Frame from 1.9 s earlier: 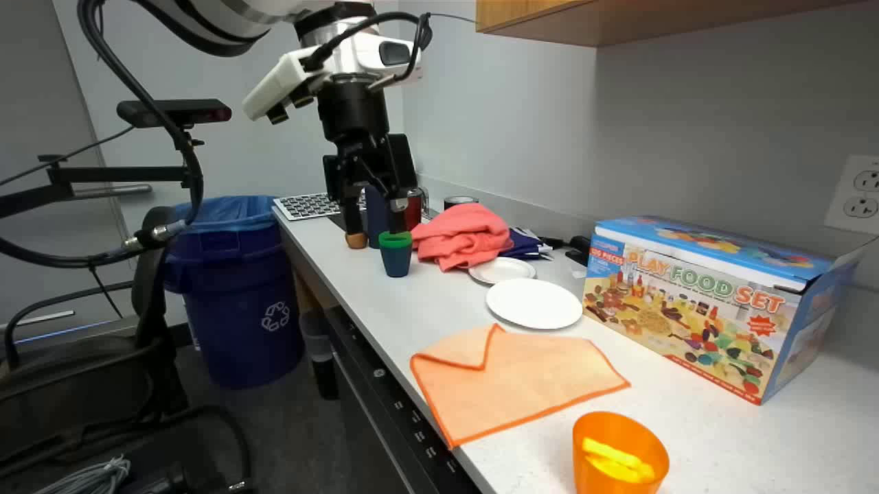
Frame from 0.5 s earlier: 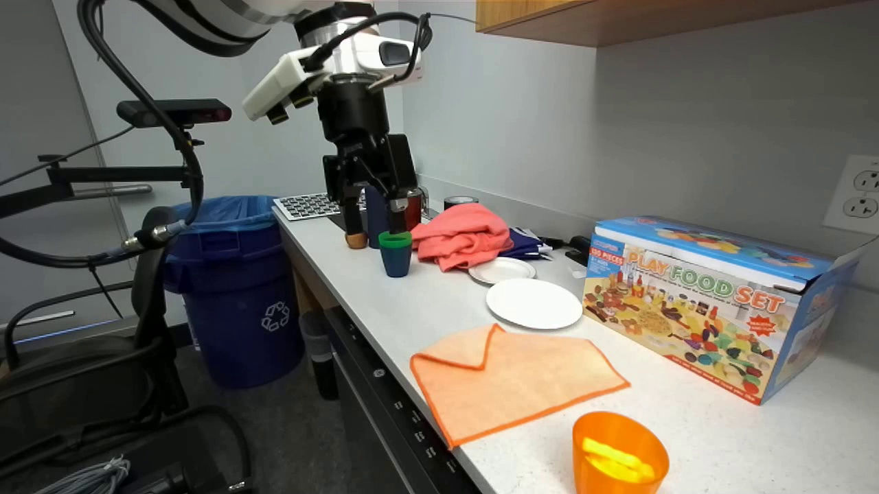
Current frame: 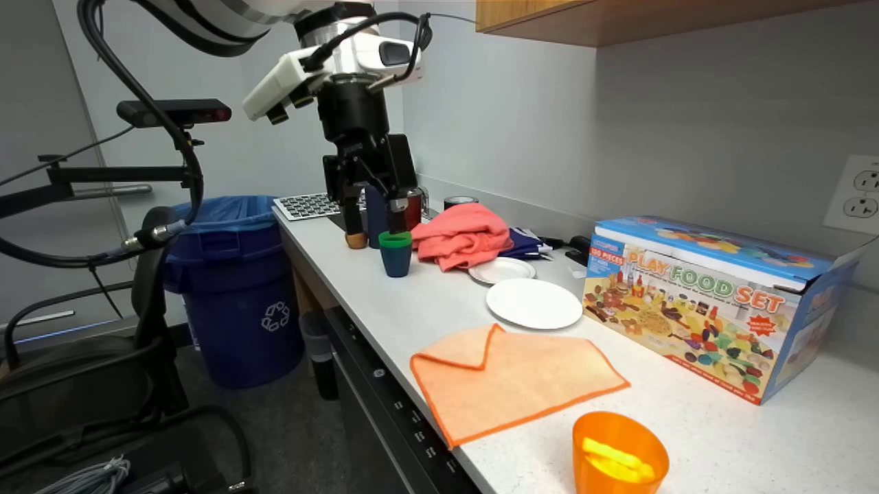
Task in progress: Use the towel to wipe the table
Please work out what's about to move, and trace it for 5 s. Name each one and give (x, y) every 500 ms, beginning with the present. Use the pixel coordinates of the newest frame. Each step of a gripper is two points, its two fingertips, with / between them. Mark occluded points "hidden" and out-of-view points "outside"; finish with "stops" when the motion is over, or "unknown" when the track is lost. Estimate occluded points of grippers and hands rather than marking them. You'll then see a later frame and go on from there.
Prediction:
gripper: (397, 232)/(358, 234) (397, 232)/(358, 234) (397, 233)/(358, 234) (420, 232)/(383, 230) (466, 257)/(433, 246) (495, 312)/(464, 293) (497, 316)/(465, 296) (497, 316)/(465, 297) (518, 331)/(488, 306) (527, 366)/(501, 336) (523, 361)/(505, 336)

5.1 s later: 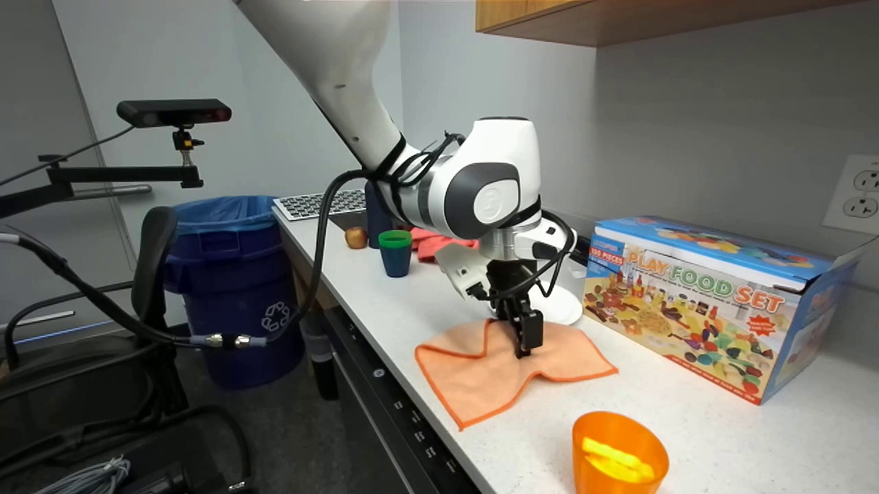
light orange towel: (505, 365) (503, 356) (481, 344) (438, 316) (423, 306) (450, 327) (469, 346) (470, 349) (440, 325) (414, 308) (422, 306)
gripper: (523, 359)/(507, 337) (516, 345)/(512, 341) (489, 330)/(487, 328) (434, 304)/(432, 303) (425, 297)/(422, 296) (463, 312)/(460, 311) (495, 331)/(492, 329) (493, 333)/(490, 331) (445, 311)/(442, 310) (412, 297)/(409, 296) (422, 288)/(419, 287)

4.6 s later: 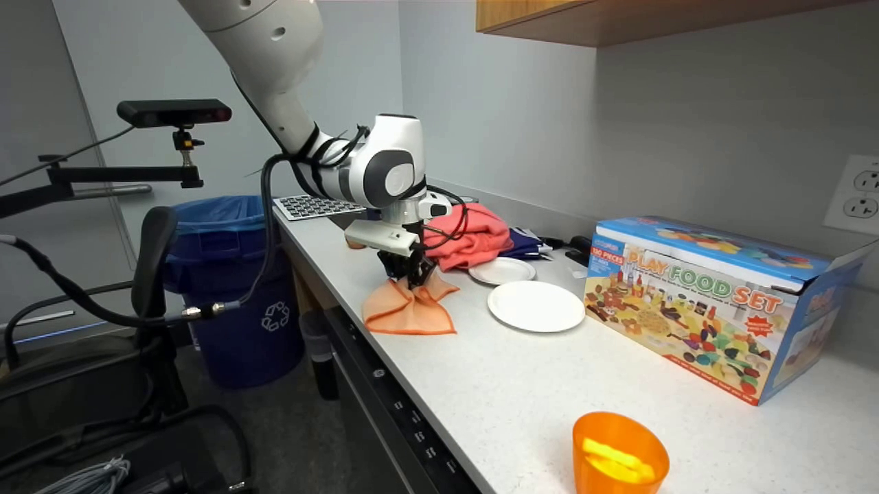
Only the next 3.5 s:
light orange towel: (409, 305) (425, 307) (440, 308) (453, 310) (436, 308) (423, 309) (425, 316) (427, 316)
gripper: (410, 295)/(407, 294) (428, 286)/(425, 285) (460, 287)/(457, 286) (469, 299)/(466, 298) (445, 299)/(442, 298) (420, 296)/(415, 296) (433, 303)/(405, 299) (450, 288)/(410, 285)

